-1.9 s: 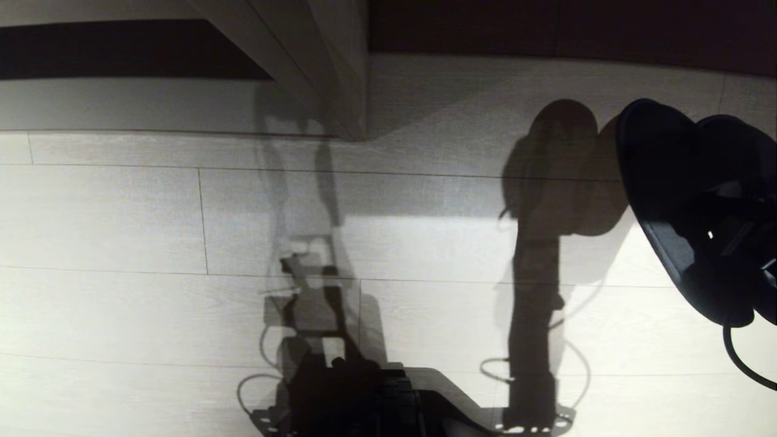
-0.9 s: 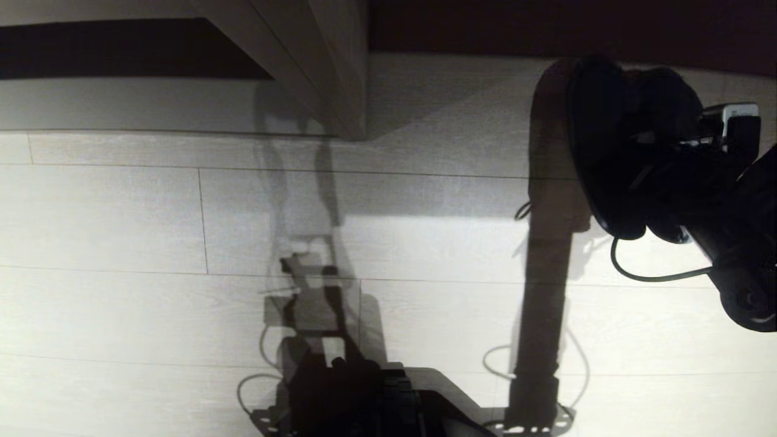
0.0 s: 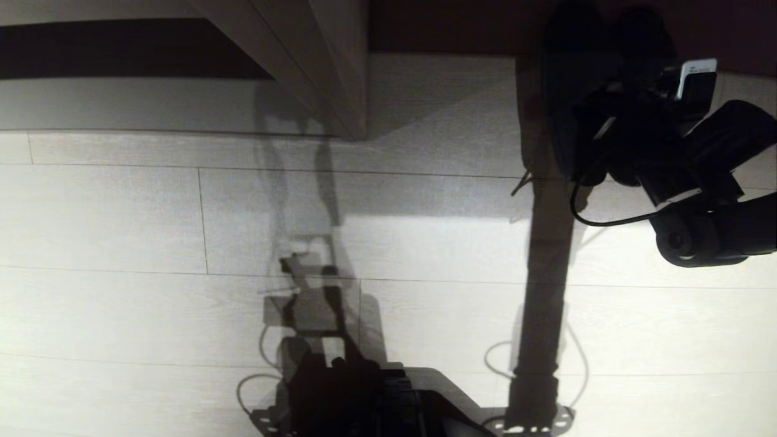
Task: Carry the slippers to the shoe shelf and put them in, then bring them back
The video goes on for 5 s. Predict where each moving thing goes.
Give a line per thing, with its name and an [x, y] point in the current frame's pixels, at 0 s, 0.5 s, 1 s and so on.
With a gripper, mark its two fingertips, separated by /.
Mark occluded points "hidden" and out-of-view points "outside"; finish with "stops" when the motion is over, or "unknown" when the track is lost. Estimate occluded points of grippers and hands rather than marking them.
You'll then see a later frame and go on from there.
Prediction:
black slipper with white tag: [577, 92] [574, 86] [574, 87] [571, 92] [560, 101] [551, 108] stops
plain black slipper: [639, 96] [635, 89] [634, 89] [630, 89] [627, 89] stops
robot's right gripper: [608, 87]/[610, 87] [605, 82]/[607, 82] [604, 82]/[610, 81] [590, 83]/[632, 78] [582, 92]/[639, 83] [571, 113]/[632, 100] [566, 130]/[628, 114] [584, 130]/[652, 113] [622, 144]/[670, 132] [660, 219]/[662, 219] [713, 289]/[715, 289]

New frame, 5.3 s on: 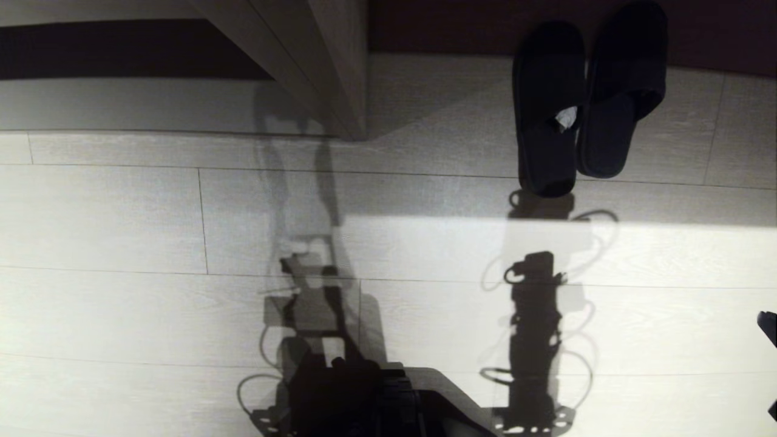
black slipper with white tag: [549, 109] [549, 109] [549, 109] [549, 109] [549, 109] [549, 109] [534, 126] [515, 154] [501, 178] [489, 200] [481, 221]
plain black slipper: [623, 90] [623, 90] [623, 90] [623, 90] [623, 90] [623, 90] [602, 108] [574, 137] [551, 165] [535, 188] [522, 209]
robot's right gripper: [761, 321]/[764, 321] outside outside outside stops

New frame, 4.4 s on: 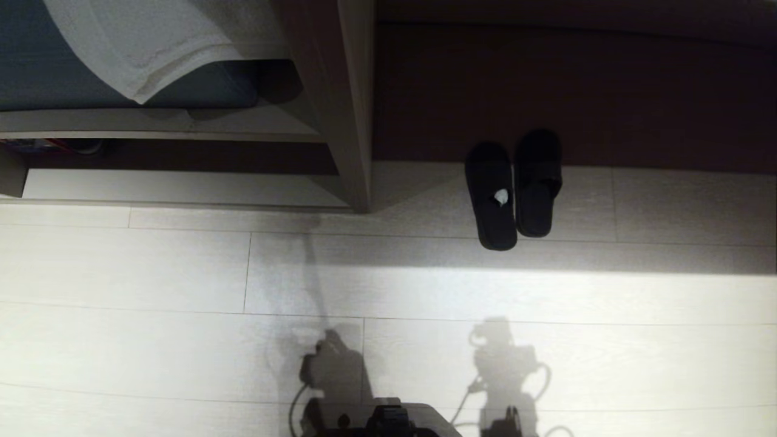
black slipper with white tag: [490, 195] [482, 217] [476, 237] [470, 256] [466, 276] [463, 294] [461, 313] [458, 332] [457, 345] [457, 355] [456, 365]
plain black slipper: [538, 183] [524, 205] [514, 226] [504, 246] [498, 266] [492, 285] [489, 304] [486, 324] [485, 337] [485, 347] [484, 357]

